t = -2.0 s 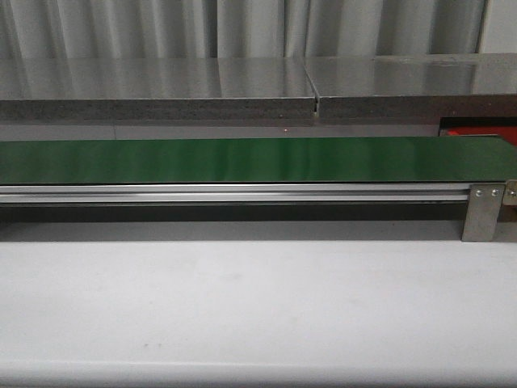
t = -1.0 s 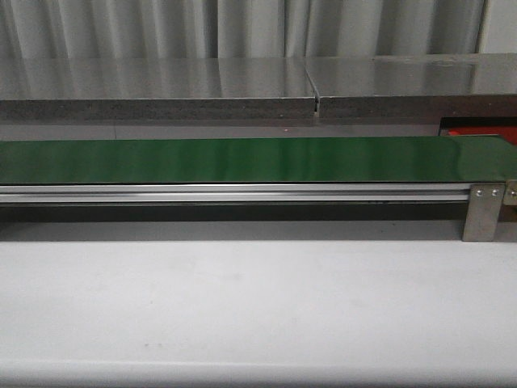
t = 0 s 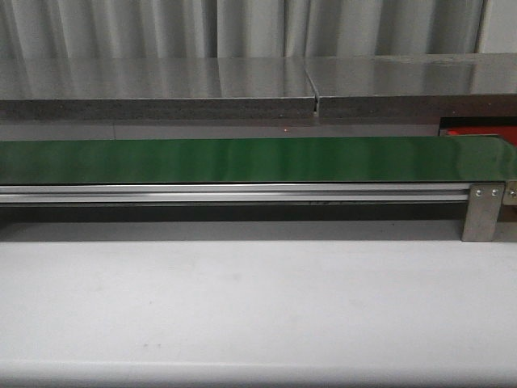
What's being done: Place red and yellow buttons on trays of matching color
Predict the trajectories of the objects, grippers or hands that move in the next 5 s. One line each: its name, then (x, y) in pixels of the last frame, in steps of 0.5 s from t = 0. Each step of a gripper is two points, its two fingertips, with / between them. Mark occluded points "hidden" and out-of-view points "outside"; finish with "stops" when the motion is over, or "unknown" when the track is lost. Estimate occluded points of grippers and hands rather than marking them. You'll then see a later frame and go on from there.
yellow push button: hidden hidden hidden (3, 137) (16, 134) (34, 133) (57, 133) (80, 133) (103, 133) (128, 133) (152, 133)

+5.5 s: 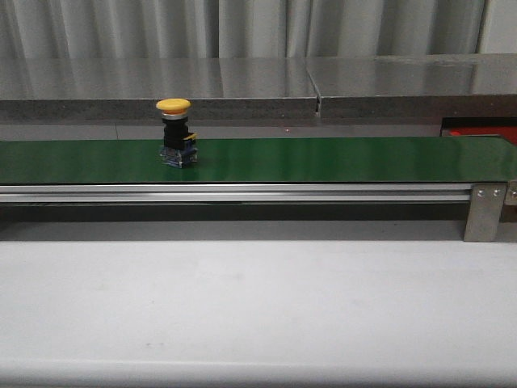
yellow push button: (177, 133) (199, 133) (221, 133) (247, 133) (272, 133) (296, 132) (319, 132) (343, 132) (369, 131) (392, 131) (419, 131)
red push button: hidden hidden hidden hidden (1, 152) (8, 141) (22, 132) (43, 132) (67, 132) (89, 131) (115, 131)
robot's right gripper: outside outside outside outside outside outside outside outside (465, 79)/outside (415, 100)/(460, 102) (403, 125)/(427, 126)

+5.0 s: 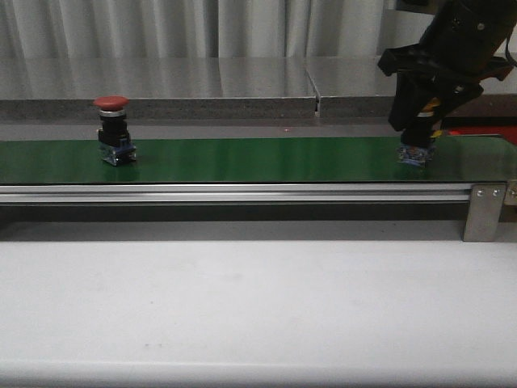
red push button: (115, 131) (136, 131) (160, 131) (184, 131) (206, 131) (229, 130) (254, 130) (278, 129) (302, 129) (320, 129) (419, 100)
robot's right gripper: (403, 125)/(427, 126) (514, 73)/outside outside outside outside outside (472, 87)/outside (350, 97)/(384, 95) (317, 109)/(348, 109) (317, 112)/(338, 112) (397, 57)/(421, 58)

